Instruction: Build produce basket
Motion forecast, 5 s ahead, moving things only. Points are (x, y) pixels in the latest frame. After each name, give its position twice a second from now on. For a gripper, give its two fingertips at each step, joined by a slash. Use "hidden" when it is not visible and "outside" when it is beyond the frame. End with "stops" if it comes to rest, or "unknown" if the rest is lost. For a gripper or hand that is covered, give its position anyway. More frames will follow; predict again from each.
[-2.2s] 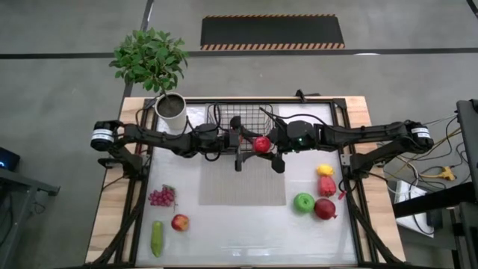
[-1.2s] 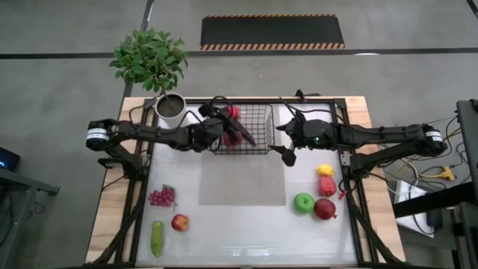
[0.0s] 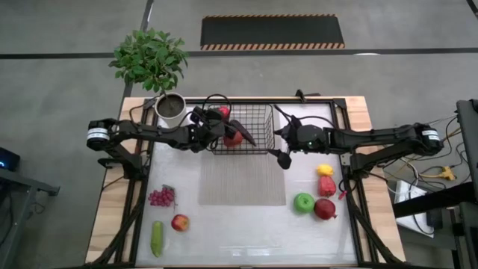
orange-red pepper: (223, 114) (221, 114) (220, 114) (223, 119) (226, 123) stops
robot's left gripper: (218, 109)/(228, 114) (217, 110)/(226, 115) (217, 110)/(227, 115) (215, 109)/(228, 115) (215, 109)/(228, 115) (224, 109)/(235, 121) (241, 129)/(245, 146) stops
robot's right gripper: (266, 150)/(272, 134) (265, 150)/(271, 134) (265, 150)/(270, 134) (265, 150)/(271, 134) (265, 151)/(271, 135) (266, 153)/(271, 137) (275, 179)/(279, 165) (302, 193)/(311, 177) (301, 206)/(310, 190) (301, 211)/(310, 195) (302, 210)/(308, 197)

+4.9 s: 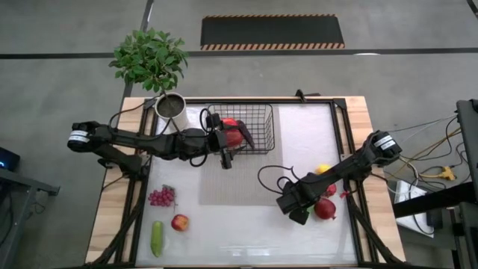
green apple: (304, 203) (297, 191) (284, 167) (268, 130) (256, 123) stops
robot's left gripper: (241, 128)/(246, 145) (243, 135)/(247, 152) (232, 131)/(236, 149) (224, 131)/(229, 149) (224, 132)/(229, 150) (224, 132)/(228, 150) (224, 133)/(228, 150) (224, 133)/(228, 150) (224, 133)/(228, 150) (224, 133)/(229, 151) (227, 152)/(227, 170)
robot's right gripper: (302, 211)/(308, 197) (298, 205)/(303, 191) (287, 175)/(293, 162) (267, 136)/(275, 124) (256, 129)/(260, 116) (256, 126)/(260, 114) (254, 128)/(258, 116) (254, 129)/(259, 115) (257, 125)/(263, 111) (258, 144)/(262, 127) (259, 177)/(258, 158)

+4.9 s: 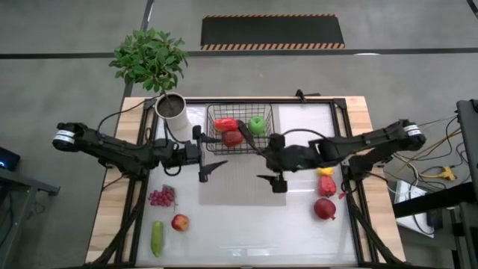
red-yellow apple: (180, 223) (180, 223) (180, 223) hidden hidden hidden hidden (205, 185) (228, 175) (230, 174) (233, 174)
robot's left gripper: (226, 143)/(228, 162) (219, 184)/(218, 200) (182, 211)/(180, 227) (181, 215)/(175, 232) (184, 217)/(178, 233) (182, 216)/(176, 231) (181, 215)/(176, 227) (206, 178)/(207, 191) (226, 169)/(227, 182) (228, 168)/(229, 181) (232, 168)/(233, 181)
robot's right gripper: (257, 175)/(257, 155) (265, 178)/(264, 159) (265, 179)/(264, 160) (265, 179)/(264, 161) (265, 179)/(264, 161) (265, 179)/(264, 161) (264, 179)/(264, 161) (258, 179)/(257, 160) (242, 183)/(241, 164) (244, 181)/(243, 161) (239, 182)/(237, 163)

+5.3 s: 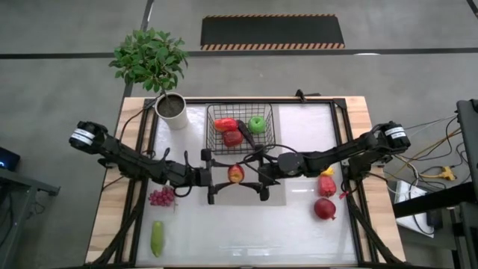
red-yellow apple: (236, 174) (237, 172) (242, 158) (253, 126) (254, 129) (254, 130) (254, 132) (255, 135) (256, 139) stops
robot's left gripper: (234, 168)/(235, 181) (234, 167)/(235, 181) (229, 160)/(231, 179) (222, 144)/(226, 162) (220, 143)/(224, 161) (215, 140)/(220, 158) stops
robot's right gripper: (238, 182)/(237, 164) (238, 179)/(237, 166) (243, 167)/(244, 154) (251, 130)/(256, 121) (254, 134)/(258, 125) (253, 137)/(258, 127) (254, 139)/(259, 128) (257, 139)/(262, 130) (259, 129)/(259, 129) (263, 148)/(263, 148) (304, 161)/(304, 161)

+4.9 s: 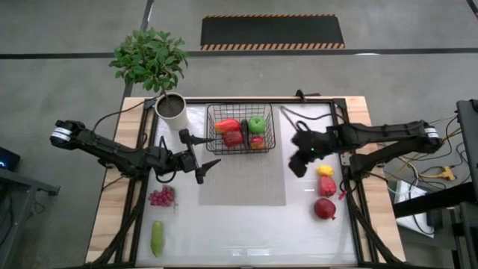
robot's left gripper: (215, 140)/(221, 158) (215, 140)/(221, 158) (215, 140)/(221, 158) (215, 140)/(221, 158) (215, 140)/(221, 159) (215, 140)/(221, 159) (215, 140)/(221, 159) (215, 140)/(221, 158) (216, 151)/(218, 170) (214, 166)/(215, 183) (213, 168)/(216, 183)
robot's right gripper: (290, 159)/(290, 159) (325, 171)/(325, 170) (320, 175)/(325, 166) (320, 175)/(326, 165) (320, 177)/(324, 167) (319, 174)/(321, 169) (319, 170)/(321, 166) (280, 128)/(284, 124) (246, 113)/(250, 111) (235, 118)/(238, 115) (233, 119)/(240, 113)

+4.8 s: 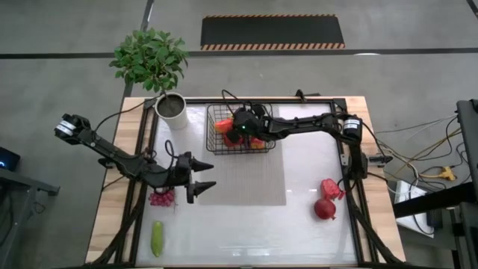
light green cucumber: (157, 238) (157, 238) (157, 238) (157, 238) (157, 238) hidden hidden (178, 223) (210, 193) (230, 164) (235, 155)
robot's left gripper: (213, 167)/(216, 182) (207, 171)/(213, 183) (187, 187)/(197, 199) (170, 220)/(184, 230) (154, 231)/(171, 236) (149, 232)/(166, 236) (149, 230)/(162, 233) (177, 223)/(181, 227) (215, 184)/(217, 191) (231, 152)/(234, 159) (236, 151)/(239, 158)
robot's right gripper: (233, 119)/(238, 114) (236, 120)/(243, 113) (240, 124)/(246, 116) (249, 132)/(254, 123) (256, 135)/(261, 126) (258, 138)/(262, 129) (258, 139)/(262, 130) (257, 147)/(261, 137) (256, 170)/(254, 159) (245, 177)/(242, 162) (241, 170)/(240, 155)

